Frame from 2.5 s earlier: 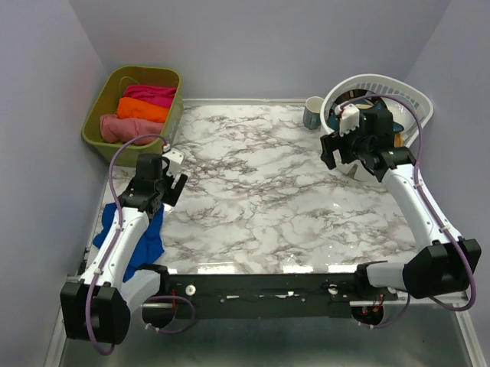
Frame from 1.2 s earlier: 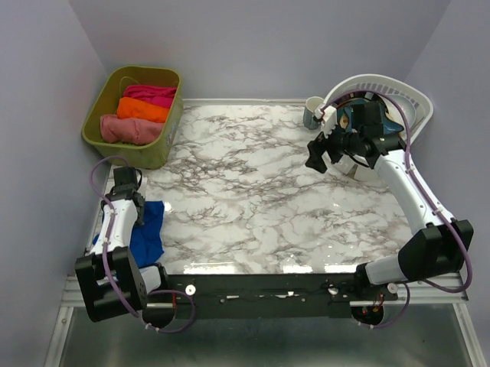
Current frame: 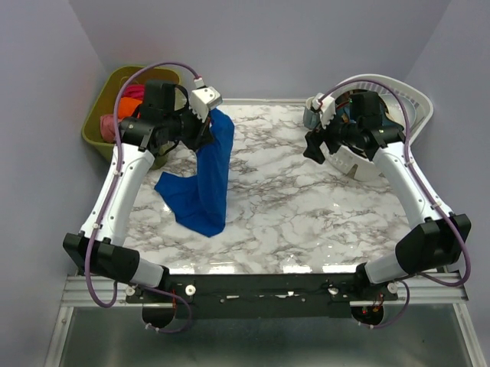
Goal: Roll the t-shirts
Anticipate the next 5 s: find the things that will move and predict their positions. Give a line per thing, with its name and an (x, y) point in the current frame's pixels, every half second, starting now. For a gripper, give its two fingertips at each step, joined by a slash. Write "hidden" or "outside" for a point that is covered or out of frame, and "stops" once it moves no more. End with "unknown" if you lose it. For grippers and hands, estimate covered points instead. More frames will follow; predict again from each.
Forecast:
blue printed t-shirt: (205, 183) (208, 184) (210, 185) (212, 185) (212, 185) (212, 185) (212, 185) (213, 177) (237, 195) (258, 214) (263, 219)
robot's left gripper: (214, 138)/(214, 138) (226, 99)/(228, 101) (208, 116)/(224, 127) (172, 138)/(190, 146) (165, 150)/(185, 157) (159, 150)/(179, 157) (157, 150)/(177, 156) (166, 153)/(186, 159) (165, 169)/(183, 179) (179, 184)/(194, 192) (179, 180)/(194, 187)
robot's right gripper: (304, 153)/(318, 134) (304, 131)/(323, 113) (295, 137)/(313, 120) (233, 169)/(236, 152) (215, 167)/(217, 149) (229, 181)/(227, 168) (232, 172)/(232, 172) (238, 138)/(238, 138) (298, 208)/(298, 199) (295, 210)/(297, 193) (283, 212)/(280, 194)

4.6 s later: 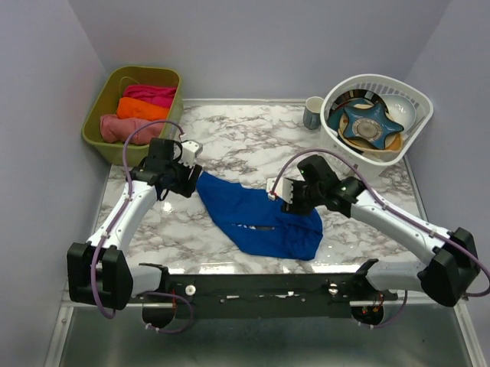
blue printed t-shirt: (263, 219) (263, 219) (261, 217) (255, 209) (262, 207) (269, 221) (269, 221) (269, 221) (270, 218) (272, 218) (275, 223)
robot's right gripper: (290, 209)/(291, 193) (282, 217)/(279, 198) (282, 213)/(282, 212) (266, 151)/(266, 151) (315, 210)/(319, 198) (293, 211)/(294, 198) (296, 230)/(295, 220) (309, 236)/(309, 230) (303, 201)/(303, 201) (327, 206)/(327, 206) (323, 225)/(325, 213)

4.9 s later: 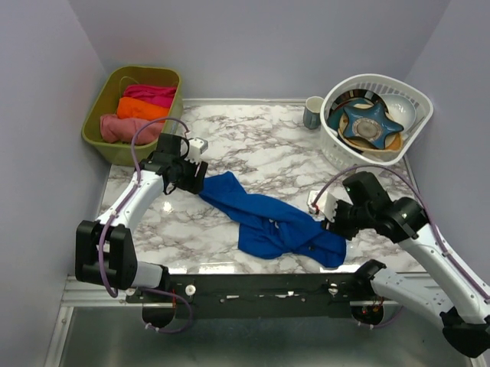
blue printed t-shirt: (275, 223) (275, 223) (275, 223) (275, 223) (275, 223) (275, 223) (278, 222) (286, 227) (286, 227) (283, 224) (272, 211)
robot's left gripper: (188, 182)/(203, 188) (186, 184)/(201, 191) (184, 189)/(199, 195) (184, 188)/(199, 195) (185, 188)/(200, 194) (184, 188)/(199, 194) (185, 190)/(200, 196) (186, 184)/(198, 194) (194, 176)/(207, 180) (201, 182)/(208, 182) (197, 167)/(197, 167)
robot's right gripper: (330, 231)/(332, 218) (303, 227)/(303, 216) (308, 230)/(308, 220) (313, 217)/(313, 217) (316, 236)/(316, 225) (314, 232)/(314, 225) (319, 219)/(319, 219) (331, 227)/(331, 227) (330, 229)/(330, 229) (330, 229)/(330, 229) (327, 207)/(327, 207)

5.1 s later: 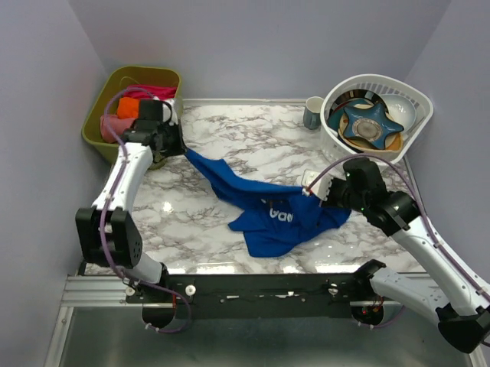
blue printed t-shirt: (270, 208) (256, 197) (254, 205) stops
robot's left gripper: (188, 152)/(188, 152) (169, 146)/(169, 146) (188, 165)/(188, 165) (171, 167)/(181, 173) (184, 179)/(191, 184) (189, 186)/(192, 188) (194, 188)/(194, 188) (193, 173)/(193, 173) (186, 180)/(193, 181) (187, 191)/(195, 190) (188, 189)/(196, 188)
robot's right gripper: (326, 189)/(326, 189) (342, 180)/(342, 180) (332, 220)/(332, 220) (329, 222)/(329, 221) stops

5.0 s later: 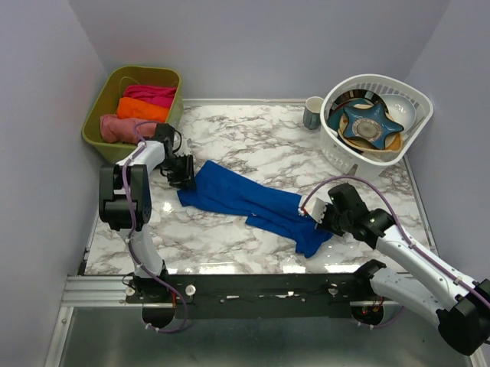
blue printed t-shirt: (254, 204) (254, 204) (259, 205) (265, 207) (267, 207) (267, 208) (267, 208) (267, 208) (267, 208) (265, 200) (259, 179)
robot's left gripper: (188, 189)/(196, 188) (193, 187)/(193, 187) (190, 168)/(190, 168) (196, 168)/(196, 168) (196, 171)/(196, 171) (194, 172)/(194, 172) (192, 173)/(192, 173) (192, 173)/(192, 173) (192, 173)/(192, 173) (192, 172)/(192, 172) (170, 128)/(170, 128)
robot's right gripper: (326, 222)/(326, 222) (327, 222)/(327, 221) (327, 227)/(330, 218) (324, 227)/(326, 214) (301, 230)/(298, 220) (296, 237)/(291, 229) (301, 241)/(295, 233) (298, 238)/(292, 230) (297, 235)/(295, 230) (297, 225)/(297, 225) (327, 146)/(327, 146)

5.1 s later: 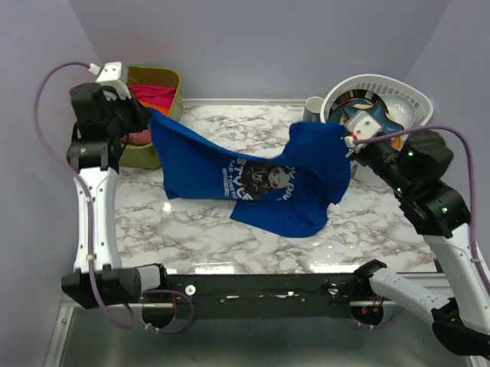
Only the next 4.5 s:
blue printed t-shirt: (257, 174) (269, 141) (272, 186) (258, 250) (258, 228) (259, 182) (260, 221) (264, 245) (262, 249) (255, 225)
robot's left gripper: (152, 110)/(152, 110) (107, 88)/(107, 88) (66, 133)/(66, 133) (61, 159)/(61, 159) (110, 119)/(110, 119) (95, 108)/(95, 108) (31, 209)/(31, 209) (42, 140)/(42, 140) (163, 181)/(163, 181) (151, 165)/(151, 165)
robot's right gripper: (348, 126)/(348, 126) (437, 78)/(437, 78) outside outside (404, 120)/(404, 120) (419, 95)/(419, 95) outside outside (324, 139)/(324, 139) (303, 113)/(303, 113)

